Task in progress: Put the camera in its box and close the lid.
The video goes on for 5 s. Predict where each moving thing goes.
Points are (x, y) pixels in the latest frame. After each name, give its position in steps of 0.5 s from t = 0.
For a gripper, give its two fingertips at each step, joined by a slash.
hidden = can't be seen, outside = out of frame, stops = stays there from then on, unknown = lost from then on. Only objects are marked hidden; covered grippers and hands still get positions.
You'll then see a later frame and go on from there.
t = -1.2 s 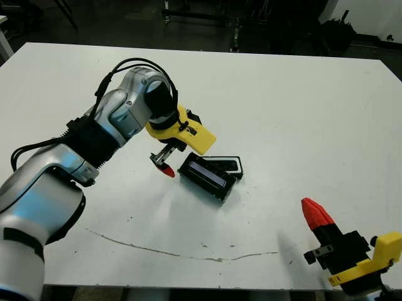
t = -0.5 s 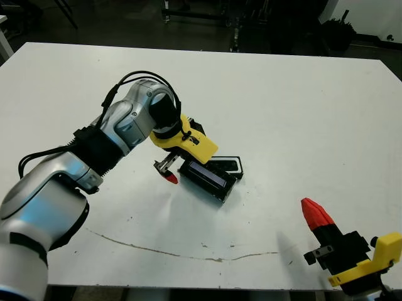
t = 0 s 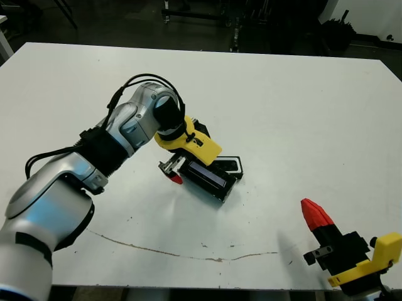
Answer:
black box lid: (207, 177) (207, 177) (207, 177) (207, 177) (207, 177) (205, 177) (198, 160) (191, 144) (190, 147) (191, 151) (194, 155)
left gripper: (182, 184)/(210, 148) (183, 184)/(212, 148) (185, 185)/(213, 150) (188, 187)/(215, 151) (193, 186)/(210, 157) (192, 185)/(209, 157) (188, 172)/(198, 143) (183, 158)/(187, 130) (186, 161)/(183, 134) (188, 165)/(183, 139) (191, 170)/(186, 143)
right gripper: (301, 201)/(307, 198) (301, 202)/(306, 199) (300, 202)/(305, 200) (300, 203)/(305, 201) (300, 203)/(305, 200) (300, 202)/(305, 199) (297, 203)/(302, 200) stops

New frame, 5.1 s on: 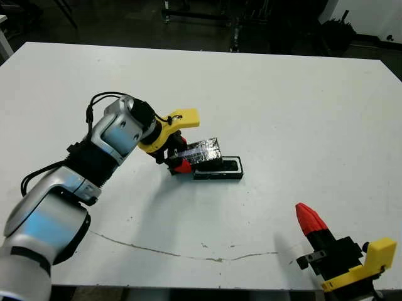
black box lid: (194, 156) (199, 162) (200, 162) (207, 164) (214, 165) (220, 166) (223, 168) (220, 167) stops
left gripper: (192, 171)/(187, 144) (196, 176)/(193, 149) (197, 177)/(194, 150) (204, 178)/(201, 152) (212, 179)/(209, 153) (218, 180)/(215, 155) (220, 181)/(218, 156) (221, 185)/(222, 151) (221, 183)/(222, 144) (212, 160)/(203, 126) (184, 138)/(167, 112)
right gripper: (296, 205)/(301, 203) (295, 208)/(300, 205) (295, 210)/(300, 208) (295, 211)/(300, 208) (295, 212)/(300, 209) (296, 213)/(301, 210) (297, 214)/(302, 211) (299, 212)/(304, 210) (301, 211)/(306, 208) (301, 209)/(306, 207) (308, 197)/(313, 195)

